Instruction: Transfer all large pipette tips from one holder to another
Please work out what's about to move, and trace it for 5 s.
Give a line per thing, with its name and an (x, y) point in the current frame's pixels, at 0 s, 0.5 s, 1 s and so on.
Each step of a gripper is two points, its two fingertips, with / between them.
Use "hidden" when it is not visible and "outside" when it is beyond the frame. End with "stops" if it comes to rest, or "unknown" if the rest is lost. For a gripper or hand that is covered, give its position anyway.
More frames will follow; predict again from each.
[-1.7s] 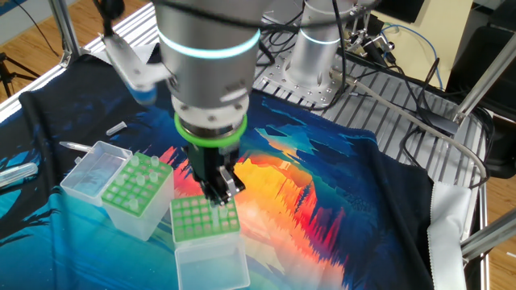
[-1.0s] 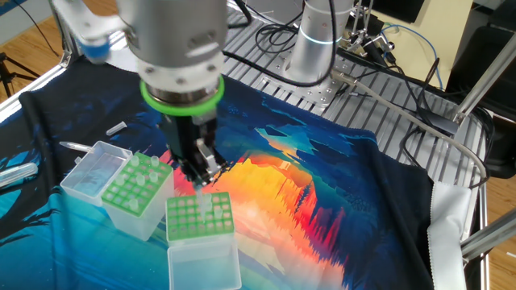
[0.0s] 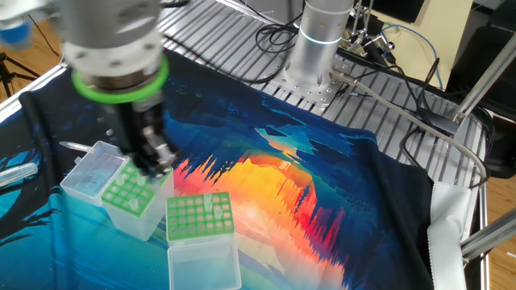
clear pipette tip: (160, 194) (143, 189) (127, 184) (126, 181) (133, 179) (139, 178) (138, 179) (135, 179) (124, 165) (115, 162) (110, 169)
black two-finger gripper: (149, 174)/(158, 177) (131, 168)/(140, 171) (114, 163)/(123, 165) (113, 158)/(122, 161) (118, 155)/(127, 158) (124, 154)/(134, 156) (125, 155)/(134, 156) (124, 155)/(133, 157) (111, 141)/(121, 143) (103, 140)/(113, 142) (97, 147)/(106, 149)

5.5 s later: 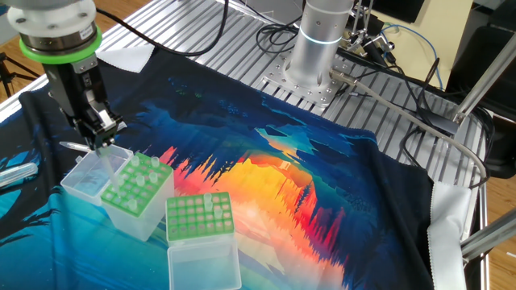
clear pipette tip: (109, 169) (107, 171) (109, 171) (110, 176) (113, 188) (116, 195) (121, 200) stops
black two-finger gripper: (96, 147)/(106, 149) (93, 150)/(103, 152) (96, 150)/(106, 153) (98, 156)/(107, 159) (102, 172)/(111, 175) (105, 179)/(114, 183) (108, 182)/(117, 188) (112, 182)/(121, 187) (129, 181)/(138, 186) (159, 179)/(168, 185) (183, 182)/(190, 188)

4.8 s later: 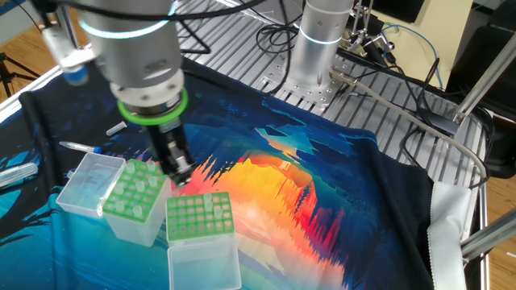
black two-finger gripper: (176, 180)/(183, 186) (195, 184)/(200, 190) (205, 191)/(211, 198) (214, 198)/(219, 206) (218, 201)/(222, 210) (219, 204)/(223, 213) (220, 206)/(224, 215) (220, 208)/(224, 216) (219, 209)/(222, 218) (218, 213)/(222, 222) (218, 216)/(221, 225)

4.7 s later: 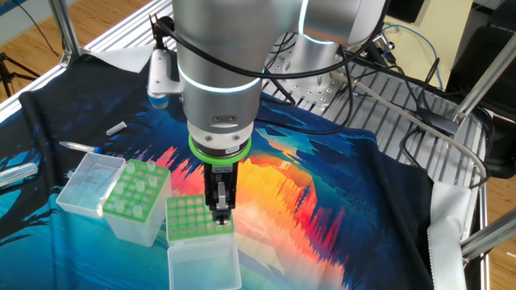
clear pipette tip: hidden hidden hidden hidden hidden hidden (226, 216) (227, 206) (223, 193) (221, 178) (201, 179)
green tip holder with clear lid: (203, 242) (203, 242) (203, 242) (203, 243) (202, 243) (203, 242) (203, 241) (210, 238) stops
black two-finger gripper: (218, 214)/(222, 224) (217, 217)/(221, 226) (217, 219)/(220, 228) (218, 222)/(220, 230) (219, 220)/(221, 226) (221, 213)/(224, 219) (224, 207)/(227, 212) (224, 189)/(228, 194) (221, 175)/(226, 179) (217, 160)/(223, 164) (194, 159)/(200, 163)

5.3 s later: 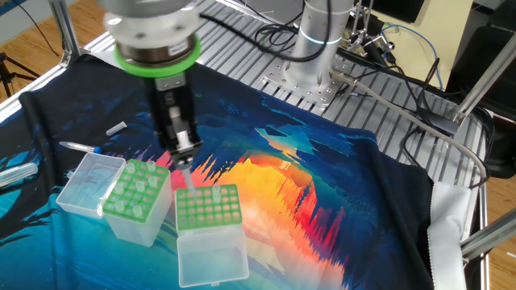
clear pipette tip: (189, 180) (167, 180) (152, 179) (137, 178) (127, 177) (125, 180) (125, 184) (122, 187) (125, 191) (128, 196) (131, 201)
black two-finger gripper: (181, 161)/(187, 165) (158, 160)/(165, 164) (142, 158)/(150, 162) (126, 156)/(134, 160) (115, 155)/(123, 159) (113, 159)/(122, 162) (113, 163)/(122, 166) (109, 167)/(118, 170) (112, 171)/(121, 175) (116, 178)/(124, 182) (121, 183)/(130, 186)

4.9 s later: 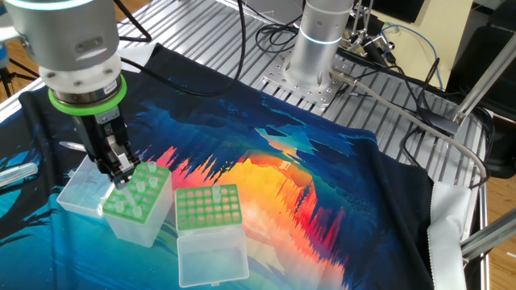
clear pipette tip: (130, 200) (133, 206) (136, 211) stops
black two-finger gripper: (118, 183)/(127, 186) (133, 184)/(142, 188) (146, 184)/(155, 189) (176, 180)/(185, 184) (206, 176)/(216, 180) (211, 177)/(221, 180) (212, 181)/(223, 185) (213, 185)/(225, 190) (212, 191)/(225, 197) (210, 194)/(225, 200) (208, 197)/(224, 204)

